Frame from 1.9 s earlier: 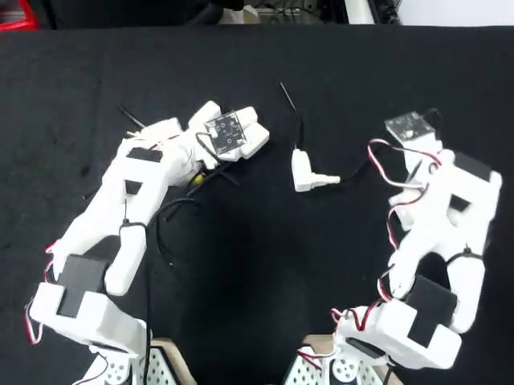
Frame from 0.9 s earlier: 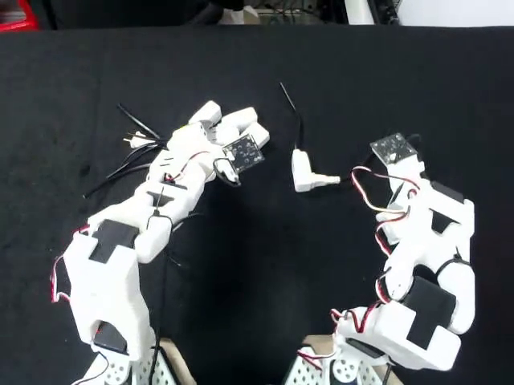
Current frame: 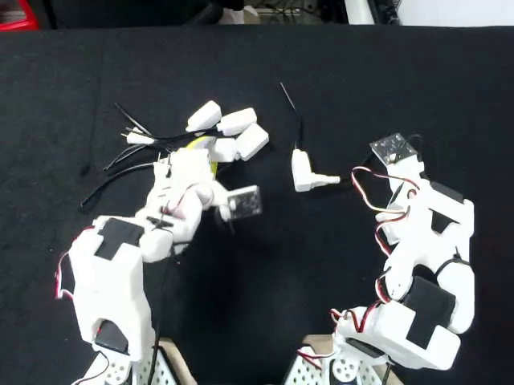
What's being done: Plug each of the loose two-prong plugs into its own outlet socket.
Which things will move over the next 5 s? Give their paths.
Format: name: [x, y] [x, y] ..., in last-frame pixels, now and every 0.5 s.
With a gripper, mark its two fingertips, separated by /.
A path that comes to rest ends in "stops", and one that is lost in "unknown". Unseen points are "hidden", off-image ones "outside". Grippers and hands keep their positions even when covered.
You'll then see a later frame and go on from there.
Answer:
white outlet socket with black cord: [218, 149] [195, 165] [188, 177] [186, 212] [186, 253] [179, 250] [178, 245] hidden hidden hidden hidden
left gripper: [207, 138]/[215, 157] [188, 153]/[195, 175] [180, 167]/[192, 190] [177, 201]/[189, 224] [175, 241]/[187, 263] [164, 235]/[184, 265] [153, 223]/[178, 261] [160, 225]/[175, 258] [168, 223]/[178, 251] [168, 223]/[182, 257] [173, 239]/[190, 278]
right gripper: [398, 202]/[407, 200] [399, 202]/[409, 200] [379, 201]/[389, 198] [360, 199]/[370, 196] [341, 198]/[351, 194] [337, 199]/[346, 195] stops

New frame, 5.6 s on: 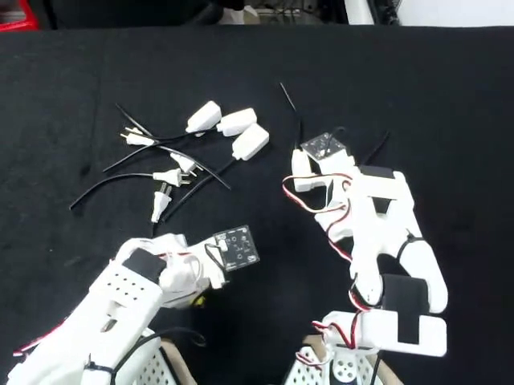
left gripper: [178, 257]/[200, 302] [177, 269]/[188, 319] [175, 256]/[173, 314] [173, 261]/[169, 313] [180, 265]/[175, 313] [181, 264]/[180, 302] [190, 248]/[191, 286] [199, 232]/[202, 271] [186, 223]/[197, 262] [102, 230]/[123, 244] [81, 239]/[103, 249]
right gripper: [337, 199]/[346, 195] [337, 199]/[346, 195] [337, 199]/[346, 195] [337, 199]/[346, 195] [337, 199]/[346, 195] [337, 199]/[346, 195] [337, 199]/[346, 195] [337, 199]/[346, 195] [333, 202]/[345, 197] [233, 216]/[254, 205] [172, 216]/[198, 209]

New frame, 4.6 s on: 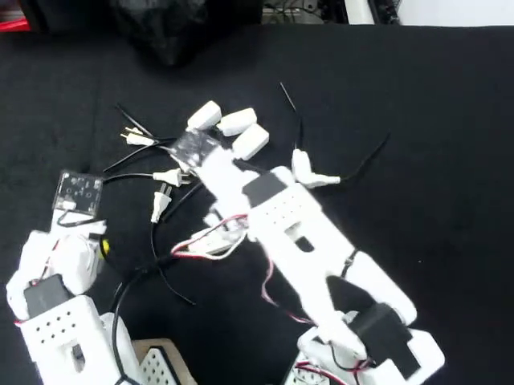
white outlet socket with black cord: [211, 241] [211, 241] [211, 241] [211, 241] [237, 243] [263, 245] hidden [263, 245] hidden hidden hidden
white outlet socket with black cord: [251, 142] [251, 142] [251, 142] [245, 142] hidden hidden [235, 171] [235, 171] [235, 171] [235, 171] hidden
white two-prong plug with black cord: [161, 204] hidden hidden hidden hidden hidden [206, 252] [207, 248] stops
left gripper: [84, 234]/[107, 243] [80, 241]/[102, 250] [90, 245]/[111, 253] stops
right gripper: [209, 219]/[231, 206] [163, 215]/[190, 210] [149, 201]/[175, 201] [166, 191]/[181, 191] [208, 201]/[217, 194] [251, 212]/[252, 197] [202, 258]/[202, 243] [214, 243]/[223, 229] [206, 242]/[227, 234] [200, 239]/[224, 242] [197, 239]/[218, 244]

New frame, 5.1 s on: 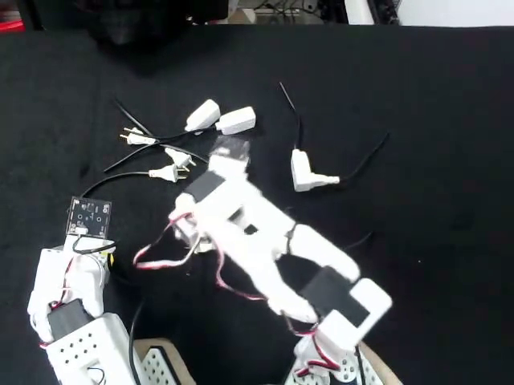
white two-prong plug with black cord: [205, 245] hidden hidden [206, 229] [208, 230] [248, 216] [269, 207] [270, 206] [270, 206] [270, 206] hidden
right gripper: [197, 239]/[217, 244] [186, 270]/[198, 262] [218, 236]/[227, 224] [213, 235]/[216, 221] [214, 237]/[215, 223] [253, 222]/[252, 207] [288, 206]/[294, 190] [290, 200]/[301, 193] [274, 200]/[287, 208] [266, 198]/[278, 214] [268, 193]/[277, 207]

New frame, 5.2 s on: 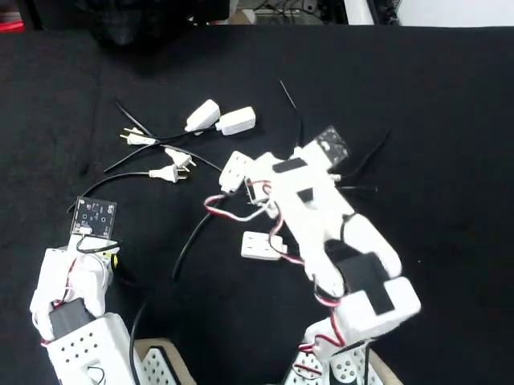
white socket with inserted plug: [311, 171] hidden hidden hidden [301, 152] stops
left gripper: [93, 248]/[115, 258] [93, 248]/[115, 258] [93, 248]/[115, 258] [93, 248]/[115, 258] [93, 248]/[115, 258] [93, 248]/[115, 258] [93, 248]/[115, 258] [93, 248]/[115, 258] [93, 248]/[115, 258] [87, 240]/[112, 250] [76, 228]/[108, 235]
right gripper: [269, 191]/[277, 205] [268, 187]/[277, 199] [268, 182]/[276, 194] [255, 200]/[267, 208] [232, 238]/[244, 236] [222, 250]/[233, 240] [215, 248]/[226, 238] [214, 247]/[224, 236] [214, 245]/[225, 235] [209, 242]/[221, 233] [201, 239]/[215, 229]

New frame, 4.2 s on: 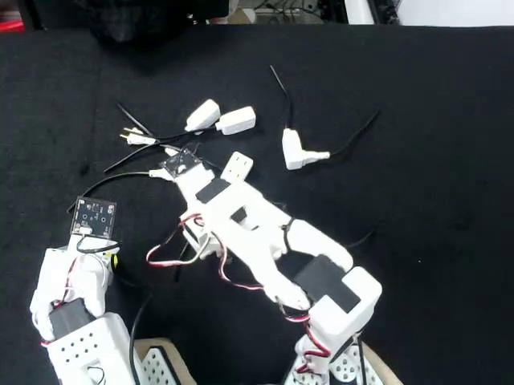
left gripper: [93, 248]/[115, 258] [83, 235]/[111, 244] [72, 223]/[107, 229] [157, 184]/[200, 194] [179, 195]/[212, 221] [189, 206]/[219, 236] [221, 221]/[232, 262] [250, 227]/[248, 272] [260, 227]/[263, 263] [261, 226]/[276, 249] [259, 220]/[282, 233]
right gripper: [214, 244]/[225, 235] [206, 241]/[219, 231] [198, 237]/[213, 228] [206, 249]/[222, 237] [215, 253]/[230, 241] [268, 235]/[284, 228] [338, 215]/[353, 215] [368, 215]/[382, 217] [373, 220]/[387, 222] stops

